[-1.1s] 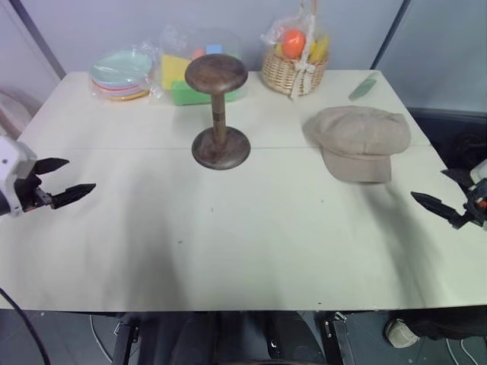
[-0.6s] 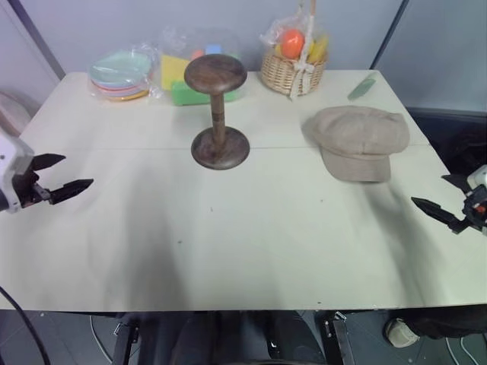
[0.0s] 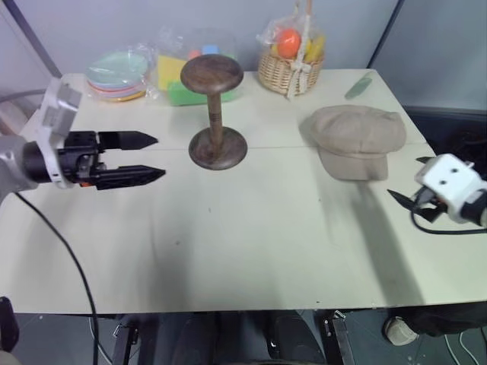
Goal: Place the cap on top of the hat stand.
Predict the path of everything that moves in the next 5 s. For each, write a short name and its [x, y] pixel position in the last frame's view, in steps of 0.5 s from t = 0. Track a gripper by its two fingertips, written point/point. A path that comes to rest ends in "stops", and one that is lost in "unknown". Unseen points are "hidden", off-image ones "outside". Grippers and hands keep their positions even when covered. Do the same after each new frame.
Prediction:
beige cap: [356, 141] [351, 138] [342, 137] [278, 79] [201, 8] [193, 87] [201, 99] [203, 100] [206, 99] [208, 96] [206, 94]
left gripper: [158, 141]/[166, 172] [211, 142]/[211, 179] [212, 134]/[214, 170] [153, 103]/[167, 132] [78, 67]/[108, 87] [76, 66]/[108, 88] [127, 100]/[156, 131] [194, 129]/[210, 170] [226, 135]/[227, 155] [220, 133]/[220, 140] [202, 126]/[201, 137]
right gripper: [415, 159]/[387, 190] [371, 156]/[355, 185] [345, 156]/[339, 172] [298, 90]/[297, 99] [240, 7]/[243, 14] [221, 107]/[221, 125] [247, 147]/[242, 175] [322, 128]/[308, 164] [334, 103]/[322, 141] stops

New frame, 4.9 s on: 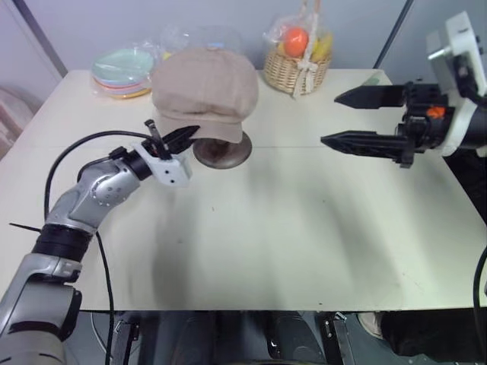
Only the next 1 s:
left gripper: [200, 127]/[198, 135] [208, 120]/[213, 148] [156, 144]/[177, 178]
right gripper: [334, 100]/[320, 139] [330, 104]/[316, 142] [342, 123]/[327, 156]

